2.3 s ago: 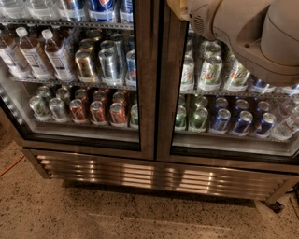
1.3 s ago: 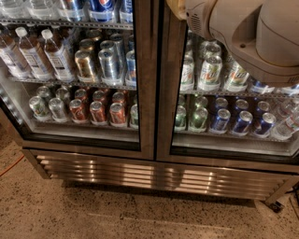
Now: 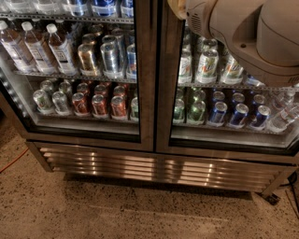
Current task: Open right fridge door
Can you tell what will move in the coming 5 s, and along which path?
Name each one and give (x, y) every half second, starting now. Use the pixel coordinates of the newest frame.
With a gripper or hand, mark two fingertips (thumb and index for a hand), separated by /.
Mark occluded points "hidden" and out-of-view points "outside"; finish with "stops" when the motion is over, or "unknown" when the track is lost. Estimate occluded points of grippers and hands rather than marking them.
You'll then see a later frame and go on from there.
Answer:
robot gripper: (170, 1)/(175, 0) (158, 3)/(161, 0) (137, 19)/(139, 14) (139, 15)/(141, 10) (163, 6)/(166, 3) (195, 1)/(199, 0) (200, 2)/(204, 0) (195, 2)/(198, 0) (196, 2)/(199, 0) (195, 3)/(199, 1) (192, 7)/(195, 3)
human hand: outside outside (114, 0)/(131, 0) (123, 0)/(142, 2) (69, 63)/(76, 72) (11, 125)/(7, 141) outside outside outside outside outside

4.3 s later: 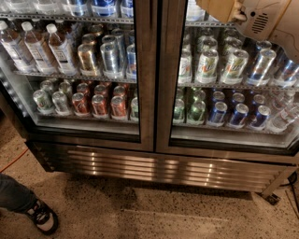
robot gripper: (197, 2)/(200, 0) (193, 6)/(196, 2) (189, 9)/(192, 4) (185, 10)/(187, 4) (180, 4)/(182, 0) (179, 2)/(182, 0) (170, 0)/(173, 0) (166, 0)/(170, 0) (164, 0)/(167, 0) (158, 0)/(162, 0) (152, 0)/(156, 0)

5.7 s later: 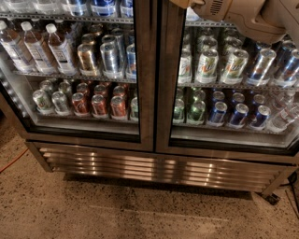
robot gripper: (168, 0)/(172, 0) (165, 0)/(169, 0) (163, 0)/(166, 0) (156, 3)/(159, 1) (149, 7)/(151, 1) (150, 7)/(152, 2) (150, 9)/(152, 3) (152, 6)/(154, 1) (156, 1)/(158, 0) (158, 3)/(161, 0) (164, 7)/(166, 1)

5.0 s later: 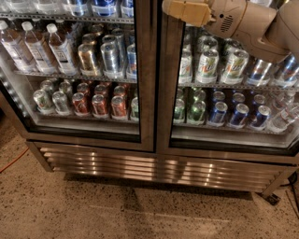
robot gripper: (164, 7)/(166, 1) (170, 12)/(173, 6) (180, 17)/(187, 6) (192, 17)/(201, 4) (192, 8)/(198, 1) (190, 2)/(195, 0) (190, 1)/(194, 0) (188, 1)/(193, 0) (187, 1)/(192, 0) (187, 3)/(192, 0) (189, 7)/(192, 1)

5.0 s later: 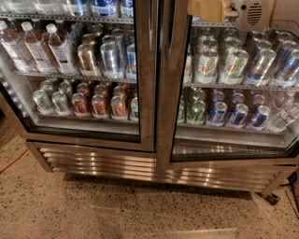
robot gripper: (189, 7)/(192, 1) (200, 10)/(203, 4) (204, 13)/(207, 7) (206, 17)/(208, 10) (205, 19)/(207, 12) (201, 19)/(204, 12) (197, 20)/(199, 14) (193, 24)/(196, 17) (199, 19)/(202, 12) (200, 18)/(203, 11) (206, 15)/(208, 8)

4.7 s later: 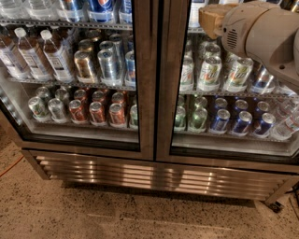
robot gripper: (200, 17)/(203, 11) (209, 15)/(212, 9) (216, 18)/(218, 11) (211, 20)/(214, 13) (188, 20)/(192, 15) (181, 15)/(184, 10) (179, 12)/(182, 7) (179, 13)/(181, 8) (180, 12)/(182, 7) (177, 10)/(179, 5) (174, 8)/(176, 3)

